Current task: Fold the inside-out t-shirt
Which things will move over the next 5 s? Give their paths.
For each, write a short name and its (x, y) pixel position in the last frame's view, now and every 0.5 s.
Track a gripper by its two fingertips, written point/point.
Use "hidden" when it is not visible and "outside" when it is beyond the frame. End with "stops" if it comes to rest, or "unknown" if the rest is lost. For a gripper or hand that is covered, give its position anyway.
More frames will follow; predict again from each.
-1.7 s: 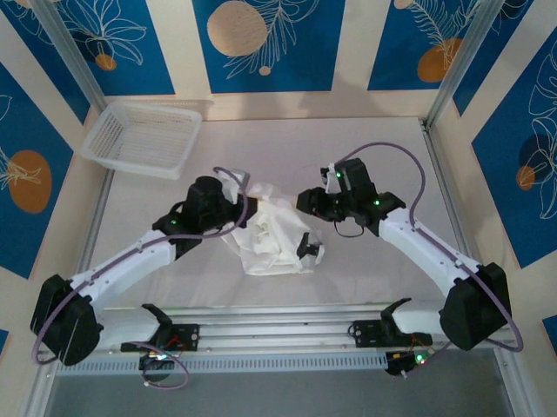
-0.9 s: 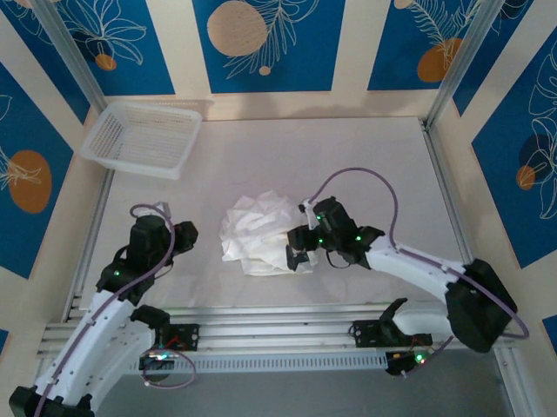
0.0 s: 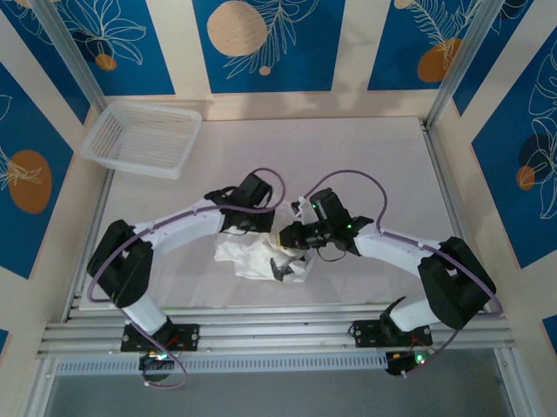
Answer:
white t-shirt with dark print: (265, 243) (255, 242) (252, 232) (261, 241) (263, 245) (267, 244) (278, 235) (280, 234) (277, 232) stops
robot's left gripper: (266, 223)/(267, 223) (214, 236)/(214, 236) (183, 231)/(183, 231) (179, 241)/(192, 235) (233, 225)/(253, 226) (231, 248)/(250, 251) (220, 250)/(228, 252) (252, 202)/(270, 211) (267, 199)/(268, 199) (274, 201)/(274, 201) (275, 197)/(275, 197)
robot's right gripper: (278, 240)/(281, 240) (288, 222)/(305, 223) (305, 209)/(305, 209) (338, 232)/(349, 234) (272, 238)/(289, 230) (270, 222)/(270, 222) (302, 185)/(302, 185) (284, 192)/(284, 192) (294, 190)/(294, 190) (315, 196)/(324, 196) (288, 216)/(300, 216)

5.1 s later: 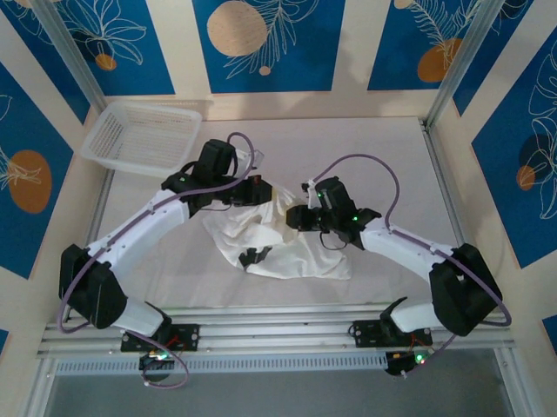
robot's left gripper: (274, 195)/(274, 195) (240, 187)/(250, 185) (258, 204)/(274, 209) (277, 191)/(277, 191) (280, 199)/(280, 199) (281, 203)/(281, 203) (281, 203)/(281, 203) (280, 204)/(280, 204) (249, 206)/(255, 204) (262, 218)/(270, 220) (269, 206)/(292, 207)
robot's right gripper: (287, 216)/(292, 216) (285, 193)/(285, 193) (282, 201)/(282, 201) (291, 200)/(291, 200) (322, 206)/(326, 211) (291, 219)/(297, 223) (292, 208)/(301, 220) (292, 218)/(292, 218) (297, 201)/(297, 201) (293, 202)/(293, 202) (288, 205)/(288, 205)

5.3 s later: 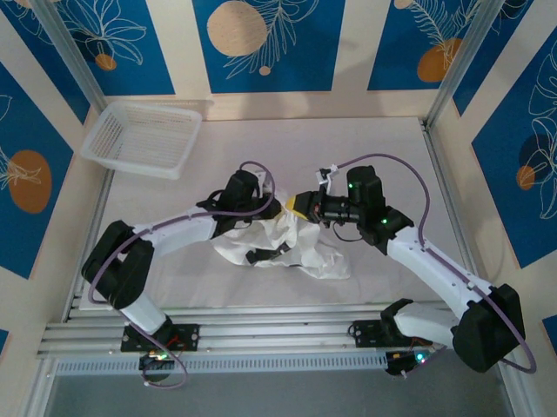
robot's left gripper: (279, 205)/(280, 205) (273, 187)/(273, 187) (266, 210)/(266, 210) (258, 206)/(258, 206) (235, 199)/(242, 200) (266, 220)/(289, 225) (265, 215)/(266, 215) (283, 213)/(283, 213) (286, 215)/(286, 215) (278, 204)/(278, 204) (251, 205)/(259, 205)
robot's right gripper: (288, 204)/(288, 204) (332, 211)/(334, 216) (300, 218)/(311, 214) (289, 214)/(289, 214) (289, 210)/(289, 210) (291, 203)/(291, 203) (300, 202)/(300, 202) (319, 201)/(325, 206) (298, 230)/(313, 222) (297, 212)/(297, 212) (290, 212)/(290, 212)

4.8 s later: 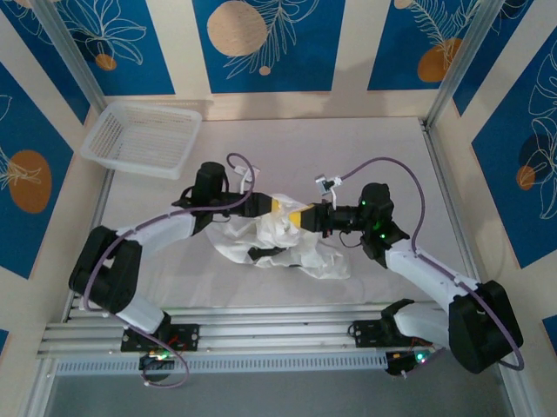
robot's left gripper: (274, 205)/(278, 205) (242, 210)/(249, 212) (278, 217)/(286, 219) (282, 216)/(282, 216) (275, 218)/(275, 218) (278, 216)/(278, 216) (278, 216)/(278, 216) (278, 216)/(278, 216) (279, 216)/(279, 216) (277, 211)/(277, 211) (283, 207)/(283, 207)
robot's right gripper: (290, 215)/(290, 215) (290, 209)/(290, 209) (291, 208)/(291, 208) (299, 204)/(299, 204) (315, 199)/(318, 202) (290, 215)/(304, 204) (283, 211)/(298, 195) (326, 195)/(339, 191) (299, 216)/(302, 216) (302, 226)/(317, 221) (324, 218)/(339, 218)

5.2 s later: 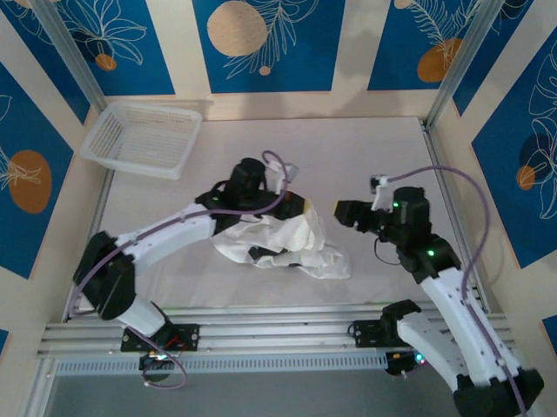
white t-shirt with dark print: (282, 239) (278, 236) (279, 238) (279, 240) (279, 240) (279, 240) (279, 240) (279, 240) (280, 240) (284, 230) (293, 221)
robot's left gripper: (308, 206)/(308, 206) (305, 247)/(310, 252) (271, 227)/(278, 230) (253, 233)/(262, 235) (253, 235)/(262, 237) (254, 234)/(263, 236) (254, 234)/(263, 236) (254, 234)/(263, 236) (255, 234)/(264, 236) (264, 233)/(279, 240) (327, 264)/(342, 282)
robot's right gripper: (336, 204)/(350, 204) (359, 202)/(370, 211) (342, 224)/(354, 232) (323, 229)/(337, 230) (320, 217)/(332, 220) (318, 223)/(323, 227) (317, 227)/(322, 231) (317, 230)/(322, 234) (318, 232)/(319, 233) (334, 174)/(335, 174) (360, 161)/(360, 161)

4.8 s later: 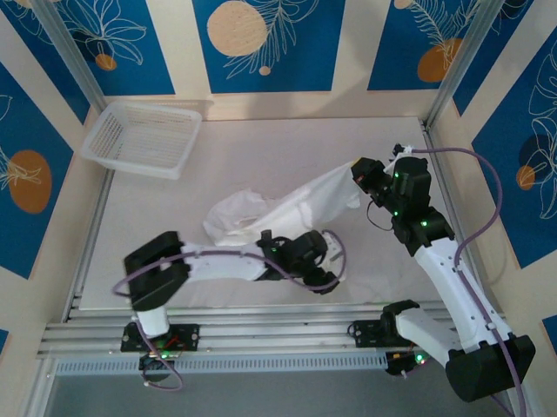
white t-shirt with dark print: (287, 222) (303, 216) (333, 200) (315, 243) (314, 243) (314, 241) (313, 223) (314, 217) stops
robot's left gripper: (319, 262)/(333, 280) (315, 268)/(315, 268) (200, 192)/(200, 192) (226, 227)/(228, 227) (235, 230)/(247, 232) (236, 251)/(236, 251) (221, 185)/(221, 185) (231, 161)/(237, 159) (231, 185)/(238, 183) (241, 200)/(251, 200) (236, 203)/(241, 203)
robot's right gripper: (356, 162)/(356, 162) (388, 154)/(388, 154) (469, 130)/(469, 130) (393, 191)/(393, 191) (391, 191)/(391, 191) (389, 187)/(389, 187) (407, 139)/(407, 139) (395, 134)/(395, 135) (380, 137)/(380, 137) (378, 147)/(378, 147) (378, 147)/(378, 147)

